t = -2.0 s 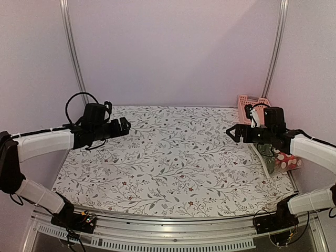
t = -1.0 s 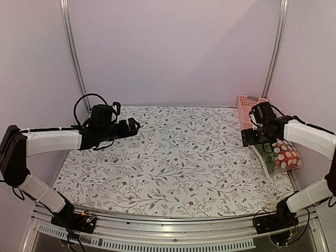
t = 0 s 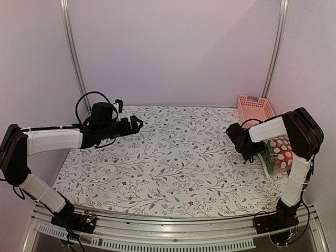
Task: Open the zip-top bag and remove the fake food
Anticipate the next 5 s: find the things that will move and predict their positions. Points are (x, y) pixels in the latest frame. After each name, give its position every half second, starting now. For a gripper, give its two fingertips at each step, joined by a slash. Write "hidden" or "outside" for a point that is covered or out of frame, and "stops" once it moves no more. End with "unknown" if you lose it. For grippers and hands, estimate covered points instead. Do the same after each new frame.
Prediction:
clear zip-top bag of fake food: (276, 156) (276, 155) (270, 152) (246, 147) (213, 138) (193, 143) (185, 151) (177, 159) (174, 162) (173, 163) (169, 163)
round dark green fake avocado: (264, 148) (263, 146) (258, 144) (238, 141) (203, 131) (184, 137) (176, 145) (168, 153) (165, 157) (164, 158) (160, 158)
green fake cucumber: (269, 160) (267, 157) (262, 154) (245, 149) (224, 143) (208, 146) (201, 151) (194, 157) (191, 159) (190, 160) (187, 160)
robot's left gripper: (126, 127)/(142, 123) (126, 127)/(143, 123) (128, 128)/(144, 123) (130, 127)/(145, 123) (133, 123)/(147, 122) (147, 120)/(156, 131) (161, 132)/(165, 142) (161, 140)/(161, 140) (158, 143)/(158, 143) (157, 144)/(157, 144) (153, 143)/(153, 143)
robot's right gripper: (252, 152)/(263, 145) (256, 146)/(260, 144) (250, 140)/(250, 140) (230, 128)/(230, 128) (214, 120)/(214, 120) (192, 124)/(192, 124) (178, 138)/(178, 137) (174, 141)/(176, 132) (164, 140)/(164, 127) (158, 139)/(158, 134) (158, 138)/(158, 136)

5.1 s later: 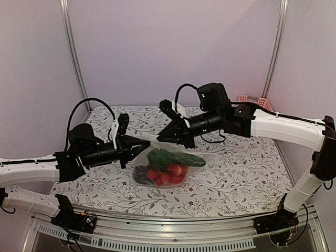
clear zip-top bag of fake food: (167, 163) (158, 162) (148, 158) (143, 155) (146, 156) (151, 158) (153, 159) (154, 158) (152, 162) (151, 159) (151, 159)
round dark green fake avocado: (159, 158) (149, 156) (139, 150) (133, 147) (137, 148) (145, 151) (148, 153) (149, 150) (150, 151) (146, 147) (146, 147)
green fake cucumber: (186, 160) (176, 157) (166, 154) (158, 152) (162, 156) (170, 161) (172, 164) (169, 170) (155, 169) (155, 166) (154, 166)
robot's left gripper: (149, 142)/(149, 142) (138, 138)/(138, 138) (124, 130)/(124, 130) (117, 127)/(117, 127) (126, 130)/(126, 130) (136, 132)/(136, 132) (139, 134)/(139, 134) (143, 126)/(143, 126) (141, 122)/(144, 123) (128, 128)/(132, 127) (134, 149)/(138, 148)
robot's right gripper: (159, 138)/(159, 137) (163, 143)/(164, 141) (173, 144)/(173, 143) (181, 147)/(181, 146) (185, 153)/(186, 148) (175, 135)/(177, 126) (166, 149)/(167, 144) (160, 152)/(160, 152) (152, 147)/(152, 147) (150, 143)/(150, 143) (149, 143)/(149, 143)

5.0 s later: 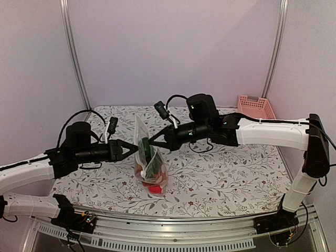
clear zip-top bag of fake food: (151, 159) (148, 157) (138, 154) (133, 156) (142, 162) (141, 164) (140, 166) stops
round dark green fake avocado: (146, 147) (145, 146) (139, 144) (140, 149) (154, 157) (157, 159) (160, 161) (162, 162) stops
green fake cucumber: (154, 166) (153, 164) (144, 160) (137, 166) (147, 172) (149, 173) (150, 174) stops
robot's left gripper: (134, 150)/(138, 149) (139, 149)/(139, 149) (120, 133)/(120, 133) (134, 141)/(134, 141) (151, 146)/(151, 146) (155, 148)/(155, 148) (156, 149)/(156, 149) (157, 151)/(157, 151) (158, 151)/(158, 151) stops
robot's right gripper: (149, 143)/(149, 143) (150, 142)/(150, 142) (138, 136)/(138, 136) (157, 165)/(157, 165) (171, 163)/(174, 161) (164, 153)/(169, 147) (156, 161)/(163, 153) (152, 167)/(161, 157) (155, 166)/(160, 160) (151, 162)/(161, 153) (152, 166)/(159, 159)

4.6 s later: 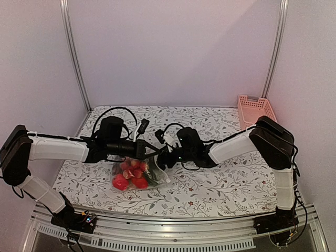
round dark green fake avocado: (163, 160) (165, 163) (168, 162) (199, 136) (236, 105) (249, 101) (251, 107) (251, 113) stops
robot's right gripper: (149, 162)/(159, 152) (154, 166)/(160, 160) (164, 165)/(170, 159) (190, 148)/(197, 143) (233, 106)/(240, 107) (246, 100)/(253, 103) (249, 106)/(256, 109) (246, 107)/(259, 113) (251, 89)/(263, 97) (229, 92)/(239, 95) (192, 131)/(198, 130)

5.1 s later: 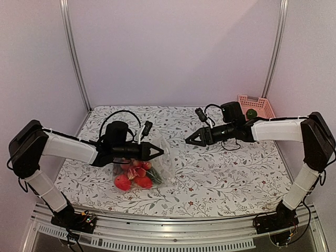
green fake cucumber: (152, 174) (153, 175) (153, 176) (151, 179) (151, 180) (151, 179) (153, 176) (156, 174) (164, 168) (169, 167) (177, 162)
robot's left gripper: (163, 152)/(163, 152) (165, 153)/(165, 153) (165, 154)/(165, 154) (164, 156)/(164, 156) (162, 162)/(162, 162) (161, 163)/(161, 163) (165, 154)/(165, 154) (166, 156)/(166, 156) (167, 158)/(167, 158) stops
robot's right gripper: (186, 142)/(191, 141) (173, 164)/(177, 165) (162, 172)/(165, 173) (157, 176)/(162, 179) (156, 178)/(160, 181) (153, 175)/(158, 178) (149, 170)/(156, 174) (150, 169)/(155, 169) (160, 167)/(168, 166) (162, 167)/(167, 166) (169, 164)/(175, 162)

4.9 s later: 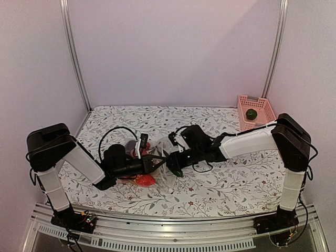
green fake cucumber: (173, 164) (195, 155) (225, 130) (259, 97) (264, 102) (264, 114) (262, 115) hidden (262, 115) stops
robot's left gripper: (166, 159)/(166, 159) (167, 159)/(167, 159) (170, 155)/(170, 155) (170, 156)/(170, 156) (170, 156)/(170, 156) (170, 156)/(170, 156) (170, 156)/(170, 156) (170, 153)/(170, 153) (170, 153)/(170, 153) (172, 152)/(172, 152) (172, 151)/(172, 151)
robot's right gripper: (166, 164)/(172, 163) (189, 165)/(194, 164) (228, 124)/(234, 126) (256, 97)/(261, 99) (263, 98)/(268, 100) (263, 106)/(270, 109) (260, 104)/(269, 107) (244, 98)/(252, 101) (209, 123)/(214, 124) (179, 148)/(183, 150) (168, 148)/(170, 150)

